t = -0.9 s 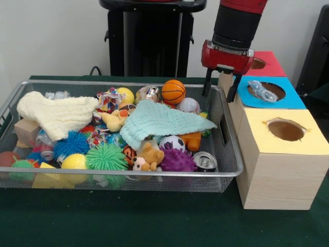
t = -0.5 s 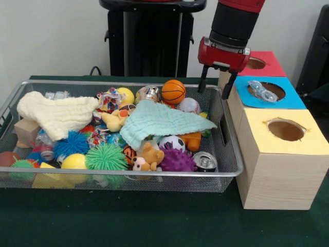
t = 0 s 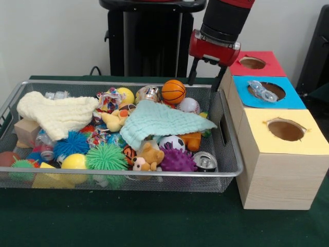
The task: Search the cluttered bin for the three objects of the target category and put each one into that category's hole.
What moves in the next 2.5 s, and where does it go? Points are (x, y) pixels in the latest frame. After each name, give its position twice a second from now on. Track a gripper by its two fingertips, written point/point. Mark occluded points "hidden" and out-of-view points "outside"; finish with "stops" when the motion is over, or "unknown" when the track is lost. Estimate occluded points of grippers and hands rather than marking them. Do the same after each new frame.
gripper: (208, 89)/(191, 84) (212, 87)/(194, 82) (220, 84)/(203, 79) (228, 86)/(211, 81) (227, 91)/(209, 86) (224, 96)/(207, 90)

